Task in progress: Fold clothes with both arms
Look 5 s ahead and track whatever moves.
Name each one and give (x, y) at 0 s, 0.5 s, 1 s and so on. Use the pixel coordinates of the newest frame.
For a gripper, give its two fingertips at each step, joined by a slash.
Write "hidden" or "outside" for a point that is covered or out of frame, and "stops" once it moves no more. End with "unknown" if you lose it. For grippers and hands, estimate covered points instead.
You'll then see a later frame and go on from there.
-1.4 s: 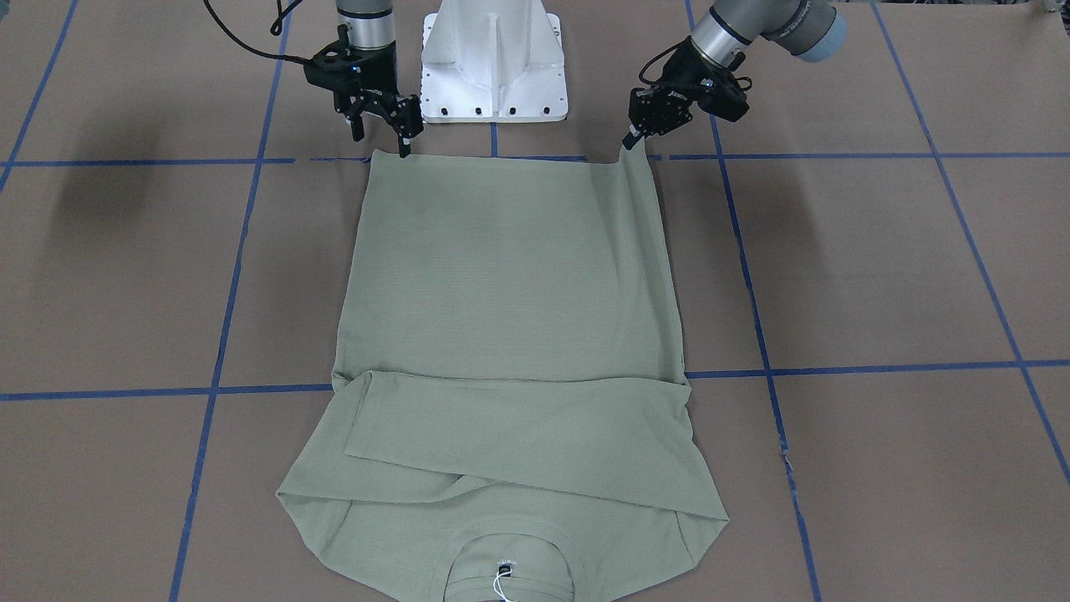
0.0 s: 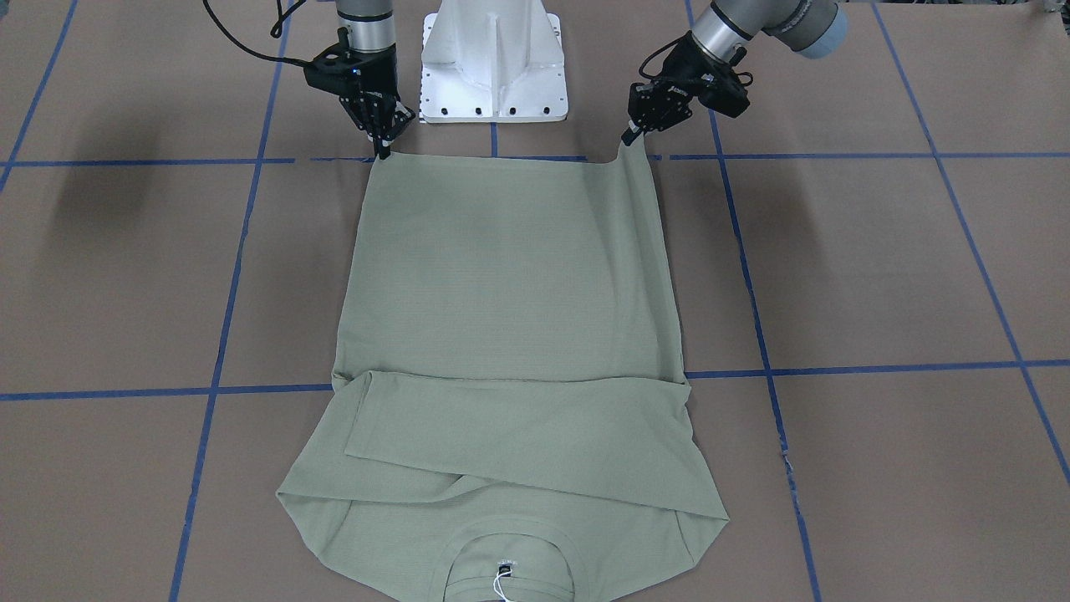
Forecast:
green long-sleeve shirt: (508, 388) (509, 348) (510, 307) (514, 312) (518, 341) stops
robot's left gripper: (626, 145)/(624, 144) (610, 37)/(608, 37) (613, 24)/(611, 23) (665, 173)/(662, 172) (686, 298)/(683, 298) (701, 378)/(698, 377) (699, 385)/(696, 385) (697, 384)/(695, 384) (694, 369)/(668, 365) (686, 280)/(631, 266) (680, 244)/(639, 237)
robot's right gripper: (384, 160)/(382, 159) (344, 86)/(343, 85) (322, 60)/(321, 59) (341, 174)/(339, 174) (346, 307)/(344, 306) (345, 400)/(343, 399) (344, 416)/(342, 416) (329, 429)/(325, 429) (345, 436)/(303, 429) (315, 447)/(239, 446) (306, 449)/(230, 449)

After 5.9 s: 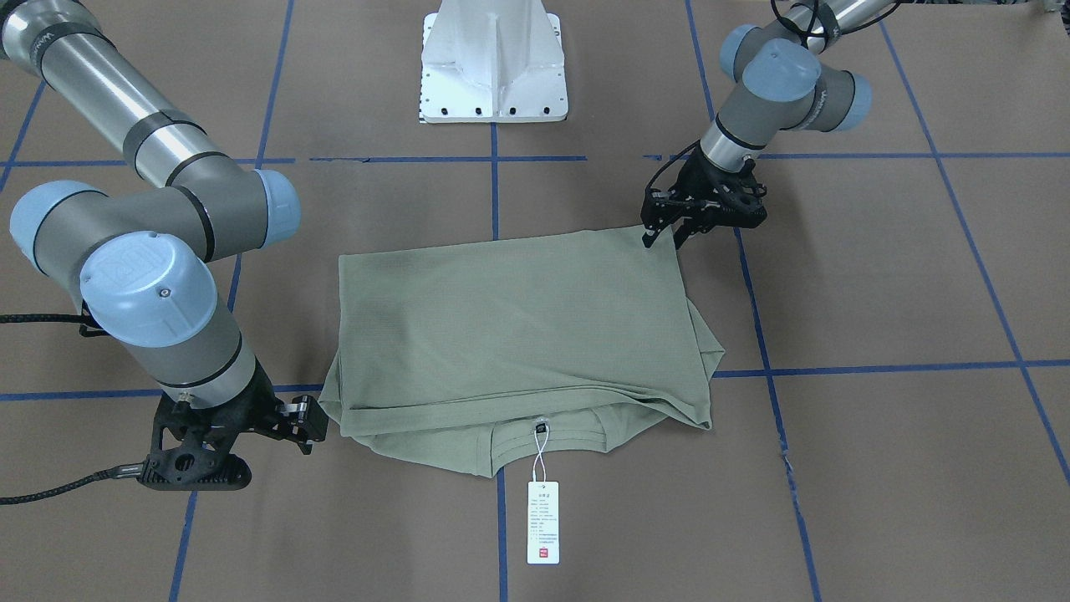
green long-sleeve shirt: (522, 346) (540, 353) (559, 360) (586, 383) (620, 422) (644, 448) stops
robot's left gripper: (674, 247)/(644, 244) (662, 245)/(648, 243) (693, 272)/(692, 272) (787, 393)/(785, 392) (829, 530)/(828, 530) (856, 538)/(805, 527) (880, 514)/(809, 496) stops
robot's right gripper: (307, 448)/(231, 448) (307, 448)/(231, 448) (308, 447)/(232, 447) (310, 447)/(233, 447) (316, 443)/(240, 444) (428, 415)/(363, 403) (500, 372)/(455, 349) (503, 355)/(466, 337) (494, 354)/(473, 344) (494, 352)/(474, 342) (488, 347)/(481, 344)

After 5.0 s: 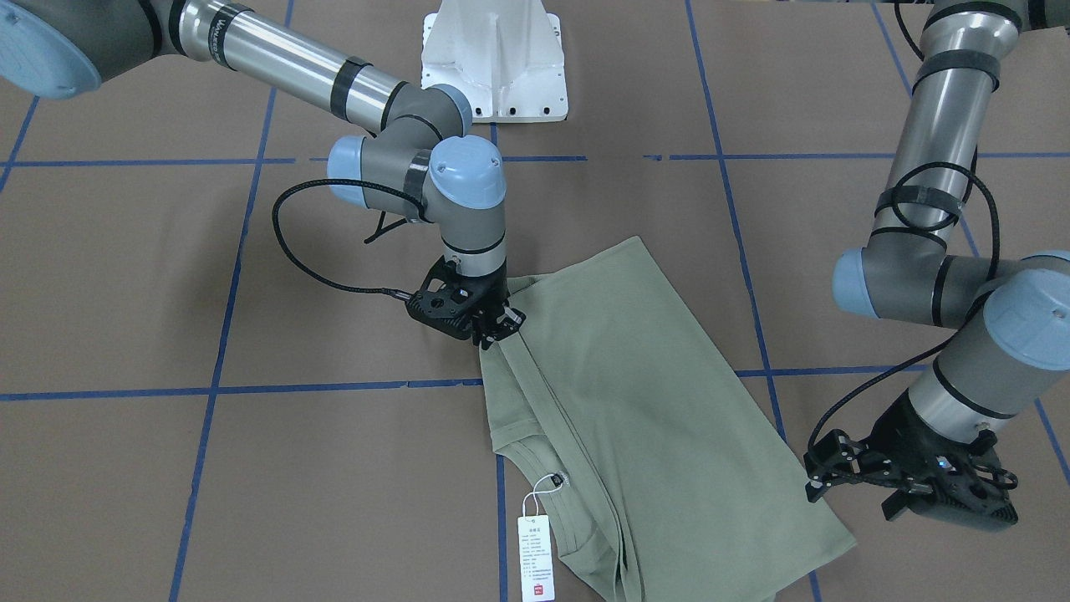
green long-sleeve shirt: (644, 448) (605, 411) (567, 374) (528, 337) stops
robot's right gripper: (489, 348)/(479, 343) (468, 320)/(466, 320) (427, 216)/(425, 216) (423, 181)/(422, 180) (436, 184)/(413, 180) (468, 242)/(408, 236) (471, 301)/(411, 295) (474, 323)/(415, 316) (471, 334)/(412, 328) (466, 337)/(408, 330) (459, 339)/(400, 335)

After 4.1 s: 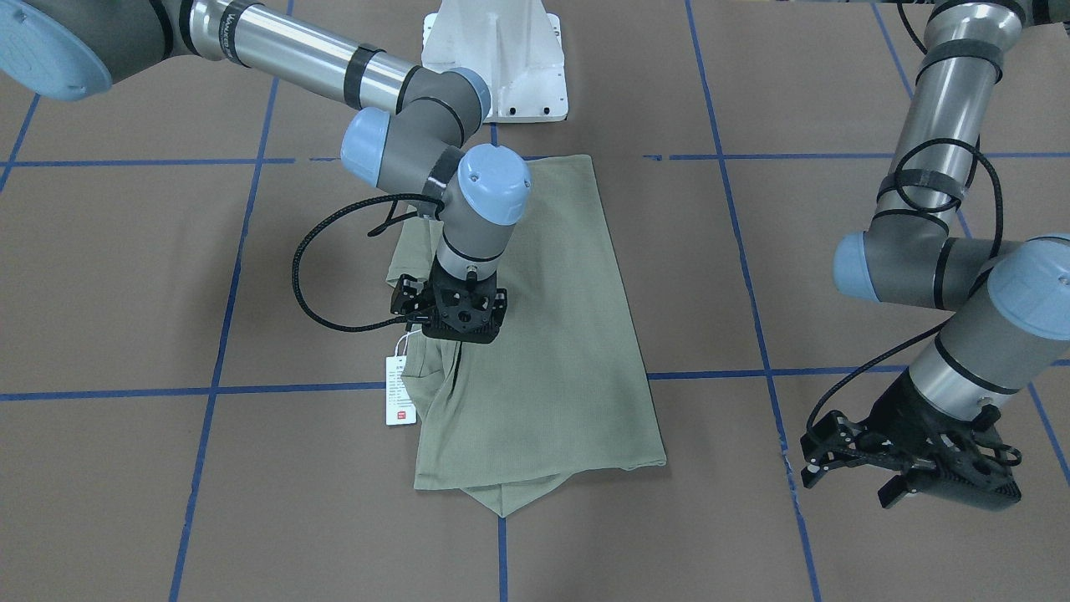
robot's right gripper: (470, 335)/(411, 328) (465, 338)/(407, 331) (455, 340)/(396, 336) (423, 342)/(364, 340) (383, 339)/(322, 341) (432, 305)/(370, 302) (463, 267)/(406, 258) (448, 256)/(394, 246) (442, 255)/(389, 245) (399, 248)/(345, 239) (365, 234)/(307, 229)

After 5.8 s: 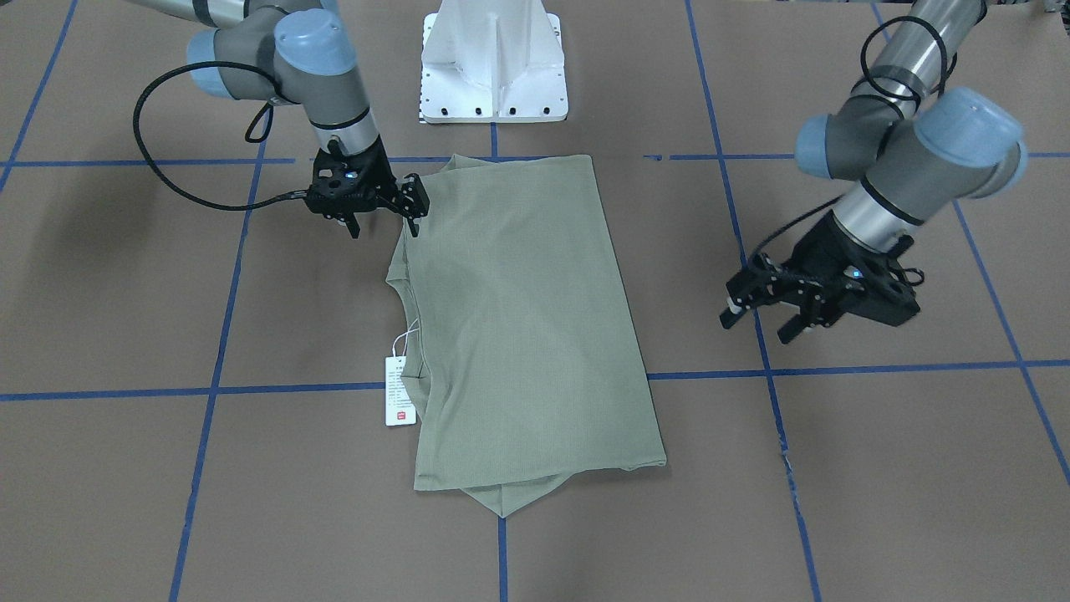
robot's left gripper: (780, 344)/(725, 329) (660, 203)/(619, 195) (610, 171)/(584, 174) (605, 168)/(580, 173) (602, 159)/(574, 165) (595, 156)/(567, 161) (590, 157)/(562, 162) (589, 158)/(562, 163) (586, 161)/(563, 165) (578, 163)/(568, 165) (570, 160)/(569, 161)
robot's right gripper: (415, 236)/(360, 237) (398, 214)/(355, 212) (407, 206)/(368, 203) (412, 204)/(372, 201) (412, 203)/(373, 200) (412, 203)/(373, 200) (412, 203)/(373, 200) (412, 203)/(373, 200) (413, 203)/(374, 200) stops

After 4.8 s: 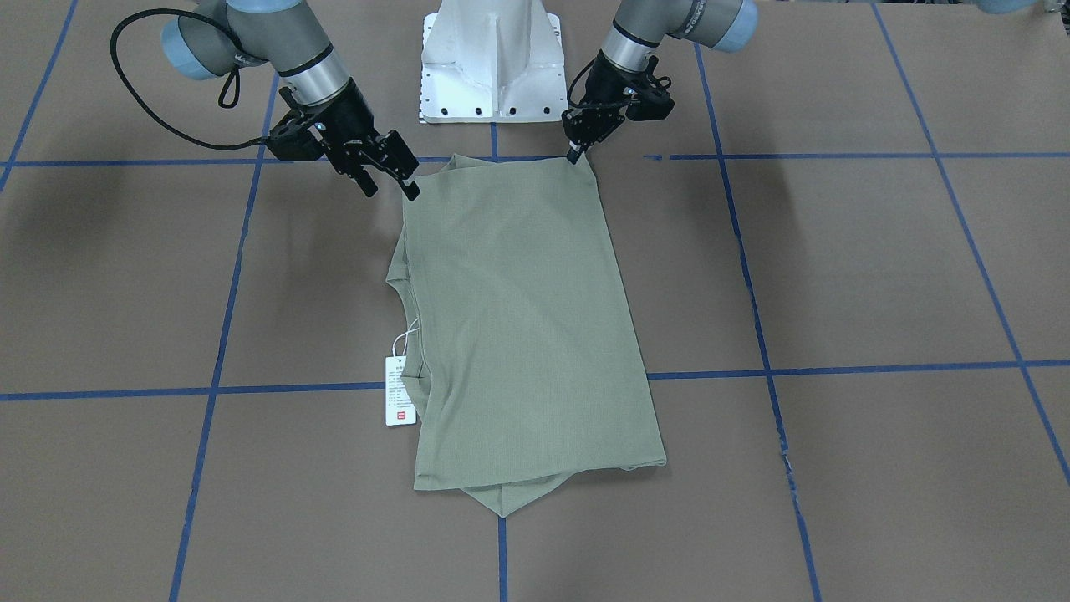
green long-sleeve shirt: (520, 333) (520, 333) (520, 333) (520, 333) (520, 333) (520, 333) (520, 333) (517, 316) (513, 299) stops
robot's left gripper: (573, 163)/(571, 163) (564, 156)/(563, 156) (562, 154)/(561, 155) (561, 154)/(560, 154) (561, 154)/(560, 154) (561, 154)/(560, 154) (561, 154)/(560, 154) (561, 154)/(560, 154) (554, 138)/(553, 138) (552, 49)/(551, 49) (558, 97)/(556, 97)
robot's right gripper: (415, 200)/(376, 197) (426, 194)/(391, 183) (440, 191)/(407, 177) (443, 196)/(410, 181) (444, 198)/(412, 184) (449, 200)/(421, 189) (449, 200)/(424, 190) (444, 199)/(435, 194) (442, 184)/(440, 183) (429, 100)/(426, 99) (438, 147)/(435, 146)

